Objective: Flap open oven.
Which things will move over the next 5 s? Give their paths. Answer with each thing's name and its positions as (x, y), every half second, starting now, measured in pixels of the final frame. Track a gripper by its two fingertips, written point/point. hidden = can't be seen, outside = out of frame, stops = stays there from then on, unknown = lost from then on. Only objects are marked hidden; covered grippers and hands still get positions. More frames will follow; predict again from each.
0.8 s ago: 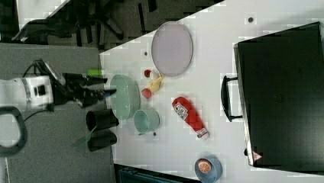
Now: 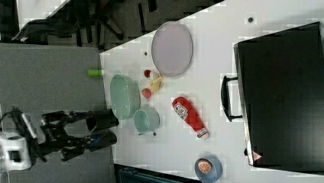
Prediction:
robot gripper: (105, 136)/(94, 114) (122, 128)/(113, 113) (139, 119)/(133, 113) (169, 111)/(164, 109) (207, 103)/(202, 102) (232, 101)/(226, 100) (239, 102)/(234, 101) (238, 101)/(234, 100) (230, 100)/(226, 99) (222, 100)/(219, 99) (218, 101)/(216, 100)

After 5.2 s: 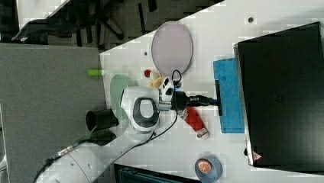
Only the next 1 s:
robot gripper: (220, 103)/(217, 102) (214, 99)/(211, 98) (198, 92)/(194, 92)

